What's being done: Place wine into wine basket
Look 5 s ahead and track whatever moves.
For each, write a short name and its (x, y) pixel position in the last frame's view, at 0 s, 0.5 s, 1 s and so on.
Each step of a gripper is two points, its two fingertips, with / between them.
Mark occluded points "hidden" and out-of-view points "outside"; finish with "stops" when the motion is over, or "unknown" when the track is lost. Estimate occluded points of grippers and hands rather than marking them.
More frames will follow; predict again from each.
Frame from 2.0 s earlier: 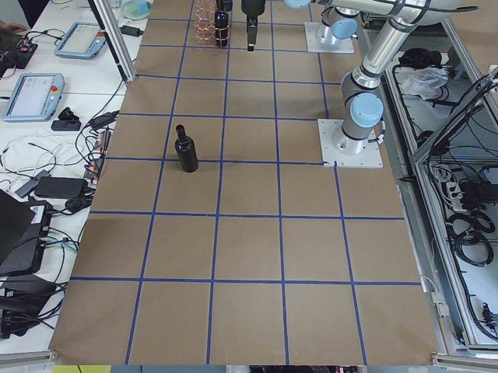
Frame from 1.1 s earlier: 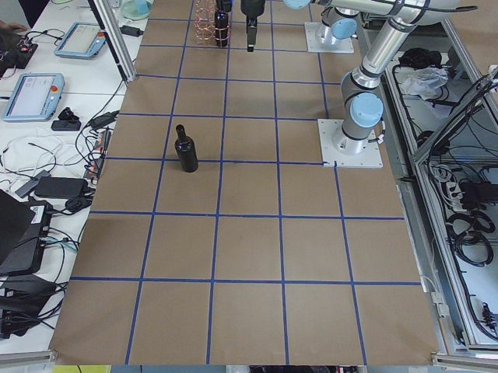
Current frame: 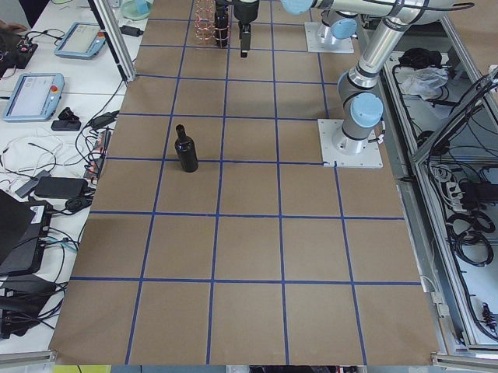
robot's left gripper: (243, 58)/(241, 42) (227, 86)/(227, 67) (202, 112)/(206, 93) (188, 130)/(193, 110) (183, 138)/(189, 119) (182, 140)/(188, 123) (183, 143)/(188, 129) (181, 141)/(185, 128) (179, 141)/(183, 128) (179, 141)/(183, 130) (182, 140)/(184, 133)

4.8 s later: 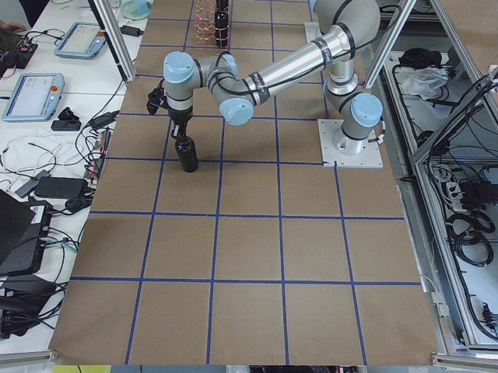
dark wine bottle: (186, 152) (189, 132) (193, 112) (208, 88) (226, 70) (234, 68) (239, 68) (241, 68) (243, 68) stops
robot's left gripper: (181, 140)/(183, 133) (184, 137)/(186, 130) (189, 104)/(191, 98) (204, 73)/(205, 67) (225, 57)/(226, 52) (235, 55)/(235, 50) (237, 55)/(237, 50) (241, 56)/(241, 51) (242, 55)/(243, 50) stops

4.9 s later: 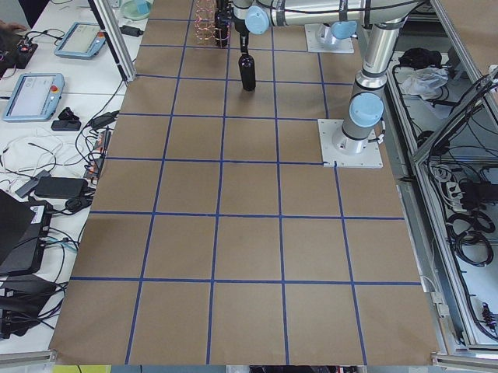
robot's left gripper: (245, 56)/(245, 51) (245, 57)/(246, 49) (244, 55)/(244, 45) (238, 44)/(238, 28) (226, 45)/(225, 28) (223, 58)/(222, 41) (229, 62)/(228, 45) (232, 64)/(231, 47) stops
robot's right gripper: outside outside outside outside outside (253, 1)/outside (256, 30)/(257, 17) (256, 44)/(256, 31) (249, 56)/(250, 44) (252, 54)/(252, 46) (253, 50)/(253, 46)

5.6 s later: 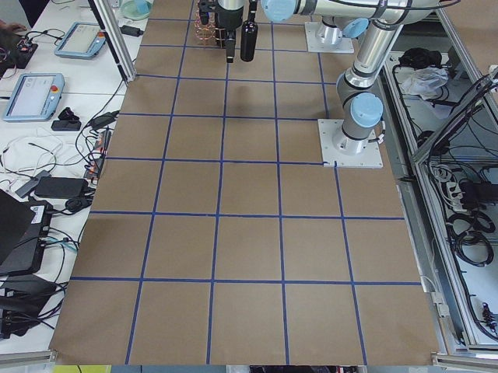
dark wine bottle: (249, 37) (246, 13) hidden hidden hidden hidden (222, 5) (222, 11) (222, 16) stops
robot's left gripper: (230, 63)/(230, 45) (233, 53)/(234, 37) (235, 54)/(236, 38) stops
robot's right gripper: (253, 19)/(253, 15) outside outside outside outside outside outside outside outside outside outside

